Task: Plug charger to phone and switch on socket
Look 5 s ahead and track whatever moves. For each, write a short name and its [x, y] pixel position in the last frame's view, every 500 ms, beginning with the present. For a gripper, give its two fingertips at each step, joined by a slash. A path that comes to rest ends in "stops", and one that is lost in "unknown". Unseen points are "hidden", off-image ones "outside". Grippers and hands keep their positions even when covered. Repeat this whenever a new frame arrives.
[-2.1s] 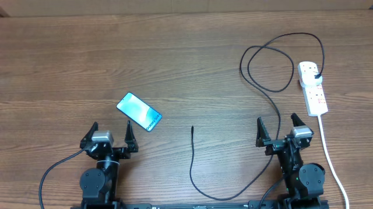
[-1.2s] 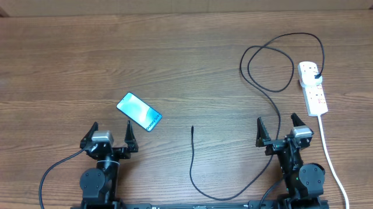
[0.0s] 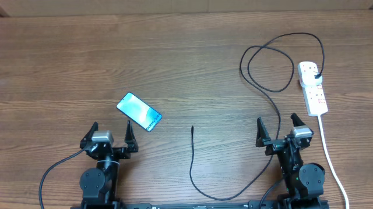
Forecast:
robot's left gripper: [98, 124]/[129, 122] [98, 124]/[129, 122] [98, 124]/[129, 122] [98, 124]/[129, 122] [96, 122]/[128, 120] [86, 119]/[121, 117] [81, 101]/[117, 99] [87, 77]/[122, 75] [113, 90]/[141, 87] [126, 104]/[150, 92] [128, 109]/[151, 95]

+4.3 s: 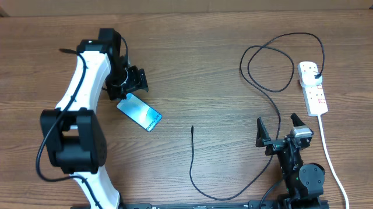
robot's left gripper: [127, 98]/[147, 89] [130, 108]/[154, 96] [128, 110]/[150, 96] [127, 113]/[151, 99] [130, 121]/[152, 103] [133, 122]/[151, 101] [131, 124]/[147, 103] [132, 122]/[148, 101] [131, 127]/[147, 107] [129, 120]/[145, 99] [129, 121]/[146, 100]

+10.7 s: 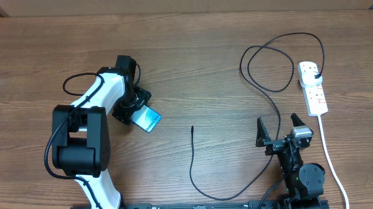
blue-screen smartphone: [139, 112] [139, 112] [139, 112] [139, 112] [139, 112] [139, 111] [139, 111] [139, 110] [139, 107] [141, 103] [149, 93]
robot's left gripper: [130, 122]/[144, 105] [131, 122]/[143, 105] [131, 121]/[143, 105] [131, 121]/[143, 105] [131, 121]/[143, 105] [131, 121]/[143, 105] [131, 120]/[143, 105] [132, 118]/[143, 103] [131, 113]/[143, 99] [134, 109]/[146, 95] [141, 99]/[153, 83]

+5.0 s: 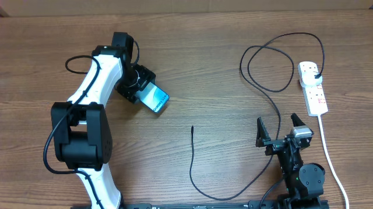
blue-screen smartphone: [149, 93] [160, 90] [171, 86] [178, 83] [182, 80] [184, 79] [184, 78] [184, 78] [182, 80] [176, 84] [168, 89]
robot's left gripper: [141, 99]/[153, 83] [154, 95]/[164, 78] [167, 93]/[175, 74] [176, 89]/[181, 69] [181, 86]/[184, 64] [182, 84]/[184, 62] [182, 84]/[184, 62] [182, 84]/[184, 61] [181, 85]/[184, 63] [173, 91]/[180, 71] [163, 96]/[172, 78]

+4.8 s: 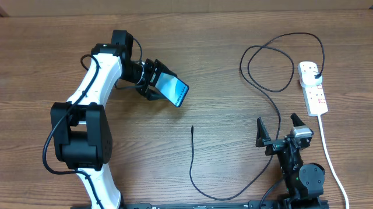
blue-screen smartphone: [170, 88] [166, 90] [165, 91] [165, 91] [167, 91] [167, 91] [167, 91] [167, 91] [173, 92] [182, 94] [190, 97]
robot's left gripper: [166, 94]/[175, 76] [161, 96]/[171, 78] [161, 99]/[171, 81] [162, 98]/[172, 80] [163, 98]/[173, 80] [163, 98]/[173, 80] [163, 98]/[173, 80] [164, 98]/[172, 80] [166, 100]/[174, 81] [186, 104]/[194, 85] [195, 108]/[202, 89]
robot's right gripper: [261, 119]/[292, 115] [261, 119]/[292, 115] [261, 119]/[292, 115] [264, 118]/[296, 113] [274, 116]/[309, 111] [255, 93]/[286, 87] [224, 84]/[243, 83] [221, 86]/[235, 95] [221, 91]/[235, 101] [207, 98]/[223, 107] [202, 99]/[220, 108]

